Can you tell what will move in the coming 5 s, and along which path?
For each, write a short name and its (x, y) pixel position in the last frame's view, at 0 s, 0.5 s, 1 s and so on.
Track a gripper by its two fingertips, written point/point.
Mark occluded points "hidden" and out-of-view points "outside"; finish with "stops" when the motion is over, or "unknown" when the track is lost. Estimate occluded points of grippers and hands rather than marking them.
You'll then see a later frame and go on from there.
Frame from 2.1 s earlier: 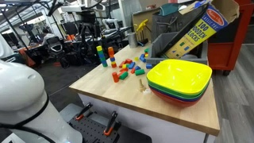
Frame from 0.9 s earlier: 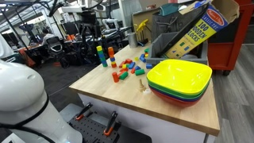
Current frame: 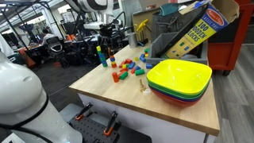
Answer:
red cylinder block: (115, 77) (115, 77) (115, 77) (115, 77) (115, 77) (115, 77) (115, 77) (115, 77) (115, 77) (114, 77) (108, 74)
gripper: (111, 55)/(103, 53) (113, 59)/(105, 56) (115, 59)/(107, 55) (126, 66)/(119, 60) (130, 72)/(123, 66) (125, 77)/(117, 70) (119, 74)/(110, 68) (120, 75)/(111, 69) (119, 77)/(114, 73) (118, 77)/(114, 75) (111, 73)/(107, 71)

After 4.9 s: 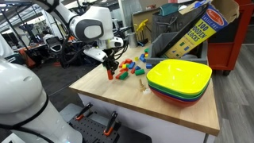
red cylinder block: (110, 75) (103, 72) (99, 71) (97, 70) (96, 69) (98, 69) (100, 70) stops
gripper: (113, 74)/(110, 72) (106, 71)/(102, 70) (101, 70)/(98, 69) (100, 69)/(96, 68) (97, 67)/(94, 67) (99, 67)/(96, 67) (103, 68)/(99, 68) (104, 69)/(95, 68) (104, 70)/(96, 68) (103, 72)/(95, 69) (99, 71)/(90, 69)

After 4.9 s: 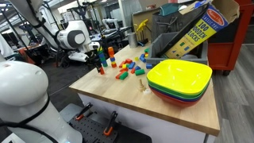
red cylinder block: (101, 70) (102, 69) (108, 68) (109, 68) (109, 68) (109, 68) (109, 68) (113, 71) (109, 72) (104, 72) (101, 72)
gripper: (99, 72)/(91, 70) (100, 67)/(91, 66) (100, 66)/(92, 65) (103, 66)/(94, 65) (109, 66)/(101, 64) (111, 69)/(104, 67) (110, 70)/(107, 69) (115, 73)/(112, 73) (111, 73)/(108, 74) (105, 74)/(101, 75) (103, 73)/(99, 75)

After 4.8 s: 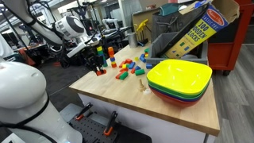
red cylinder block: (101, 73) (101, 72) (101, 72) (102, 71) (101, 71) (92, 76) (87, 72) (88, 67) (91, 66) (94, 69) (96, 72)
gripper: (103, 73)/(99, 75) (104, 72)/(100, 75) (103, 71)/(100, 74) (104, 70)/(101, 73) (106, 69)/(103, 73) (94, 76)/(91, 79) (88, 73)/(84, 74) (88, 69)/(85, 68) (89, 69)/(88, 66) (92, 70)/(92, 68) (94, 73)/(94, 70)

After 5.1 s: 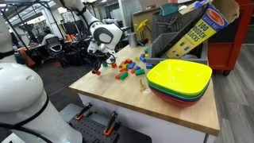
red cylinder block: (96, 72) (94, 73) (93, 74) (91, 74) (90, 74) (89, 74) (90, 74) (92, 75) stops
gripper: (94, 73)/(94, 71) (92, 74)/(92, 72) (90, 73)/(91, 71) (90, 75)/(91, 72) (87, 75)/(88, 73) (86, 74)/(88, 72) (87, 74)/(88, 71) (87, 74)/(91, 68) (97, 74)/(99, 68) (106, 76)/(104, 69) (109, 73)/(103, 65)

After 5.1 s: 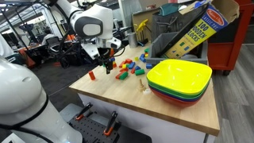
green cylinder block: (124, 75) (124, 75) (124, 75) (124, 75) (124, 75) (123, 76) (119, 78) stops
gripper: (109, 73)/(102, 66) (106, 77)/(97, 71) (107, 73)/(98, 68) (118, 70)/(109, 67) (132, 71)/(122, 70) (135, 74)/(124, 73) (130, 78)/(120, 76) (129, 78)/(119, 75) (123, 80)/(113, 76) (119, 80)/(110, 76) (119, 80)/(109, 76)

